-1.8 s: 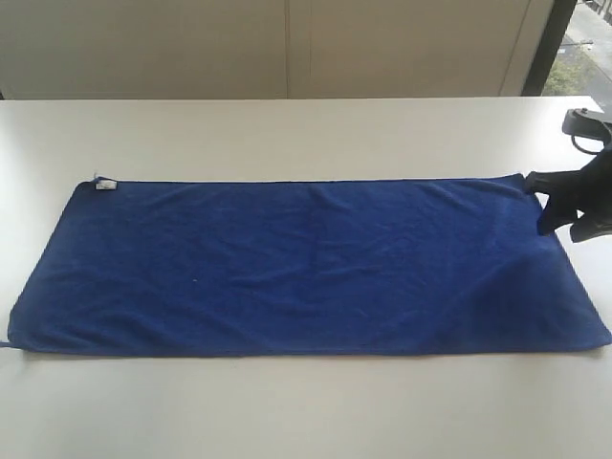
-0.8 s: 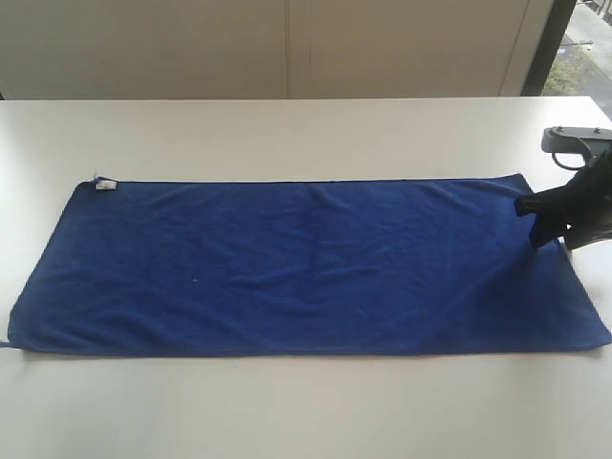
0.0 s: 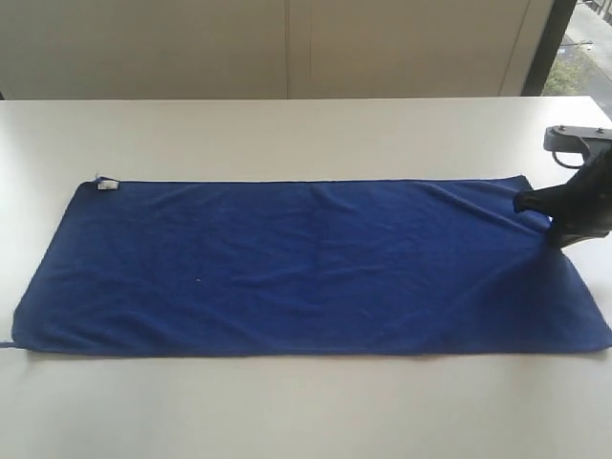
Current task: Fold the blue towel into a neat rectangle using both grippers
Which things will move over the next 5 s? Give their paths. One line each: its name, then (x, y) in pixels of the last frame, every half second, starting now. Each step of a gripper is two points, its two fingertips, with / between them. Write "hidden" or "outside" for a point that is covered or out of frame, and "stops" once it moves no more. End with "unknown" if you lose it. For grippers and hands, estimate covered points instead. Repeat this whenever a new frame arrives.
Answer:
blue towel: (309, 270) (368, 273) (378, 265) (360, 258) (298, 264) (285, 267) (285, 267) (280, 266) (273, 266) (265, 265) (264, 265)
robot's right gripper: (557, 252)/(559, 252) outside outside (539, 99)/(541, 99) (286, 114)/(287, 114) (182, 236)/(183, 236) (228, 192)/(228, 192) (294, 80)/(295, 79) (218, 88)/(219, 88) (145, 217)/(150, 214) (208, 168)/(227, 158)

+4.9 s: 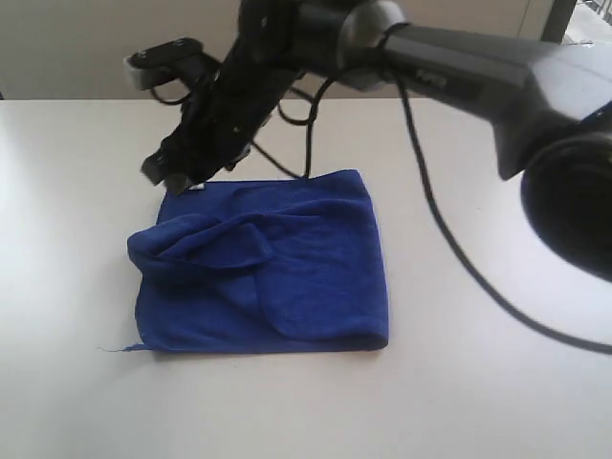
blue towel: (264, 265) (265, 265) (280, 262) (321, 255) (320, 258) (306, 258) (292, 239) (294, 239) (306, 242) stops
robot's right gripper: (164, 192)/(194, 176) (312, 183)/(312, 183) (349, 189)/(349, 189) (414, 216)/(415, 215) (330, 202)/(330, 202) (299, 258)/(299, 258) (278, 226)/(278, 226) (343, 194)/(343, 194) (389, 226)/(390, 226) (294, 225)/(294, 225) (264, 283)/(264, 283)

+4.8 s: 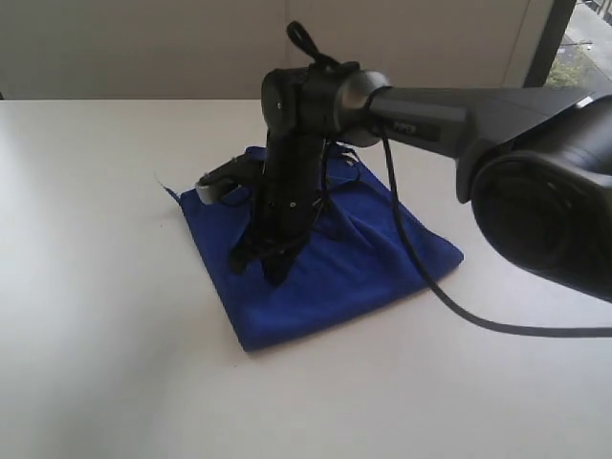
blue towel: (308, 246) (304, 237) (300, 227) (298, 224) (298, 224) (303, 229) stops
robot's right gripper: (269, 280)/(269, 280) (247, 263)/(247, 263) (257, 193)/(257, 193) (359, 200)/(359, 200) (368, 215)/(368, 215) (376, 224)/(376, 224) (366, 177)/(366, 177) (364, 173)/(364, 173) (364, 173)/(364, 173) (388, 146)/(388, 146) (390, 147)/(390, 147)

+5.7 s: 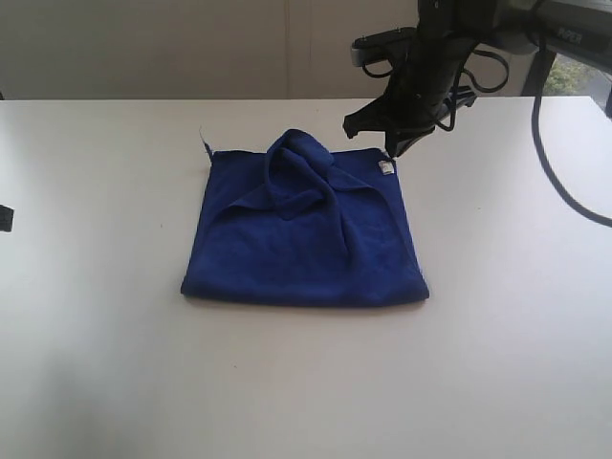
robot's left gripper: outside outside (38, 248)/(42, 247) (174, 193)/(176, 193) (243, 220)/(245, 219) (243, 227)/(245, 226) (242, 224)/(245, 224) (254, 219)/(256, 219) (273, 202)/(282, 198) (275, 207)/(298, 198) (284, 210)/(287, 209)
robot's right gripper: (390, 152)/(390, 152) (390, 152)/(390, 152) (387, 153)/(387, 153) (380, 150)/(380, 150) (333, 155)/(333, 155) (322, 137)/(340, 138) (325, 154)/(331, 156) (353, 116)/(354, 116) (359, 132)/(360, 131) stops

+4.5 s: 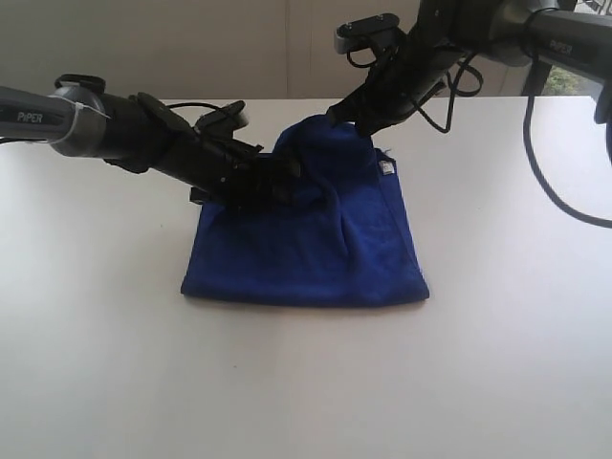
robot's left gripper: (274, 208)/(298, 200) (284, 210)/(287, 209) (286, 186)/(289, 185) (287, 191)/(294, 188) (285, 212)/(306, 201) (294, 212)/(296, 210) (294, 172)/(296, 171) (292, 193)/(315, 187) (292, 204)/(316, 203) (301, 209)/(304, 209) (297, 185)/(309, 185)

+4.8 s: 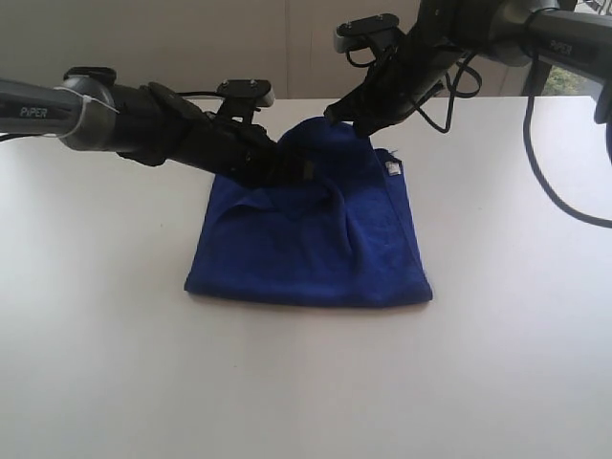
robot's left gripper: (297, 179)/(300, 179) (293, 192)/(313, 192) (294, 211)/(312, 211) (301, 212)/(303, 212) (303, 192)/(306, 192) (288, 213)/(310, 207) (289, 217)/(306, 212) (294, 214)/(297, 214) (285, 205)/(287, 205) (276, 207)/(299, 203) (275, 207)/(301, 201)

